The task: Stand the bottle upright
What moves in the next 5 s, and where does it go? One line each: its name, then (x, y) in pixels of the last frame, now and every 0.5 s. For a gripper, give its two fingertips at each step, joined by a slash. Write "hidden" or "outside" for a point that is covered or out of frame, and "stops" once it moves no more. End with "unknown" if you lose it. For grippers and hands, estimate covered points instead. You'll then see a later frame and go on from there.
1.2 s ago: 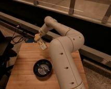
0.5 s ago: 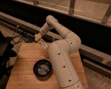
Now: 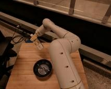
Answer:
clear plastic bottle: (37, 42) (38, 42) (40, 41) (40, 41) (41, 41) (40, 41) (40, 42) (39, 42) (38, 43) stops
robot's right gripper: (33, 39)/(33, 39) (35, 39)/(35, 38) (36, 37)/(36, 37) (36, 38)/(36, 37) (37, 37)/(37, 37) (36, 38)/(36, 37) (35, 39)/(36, 36) (35, 42)/(37, 34) (34, 41)/(36, 35) (35, 39)/(35, 38) (35, 38)/(35, 37)

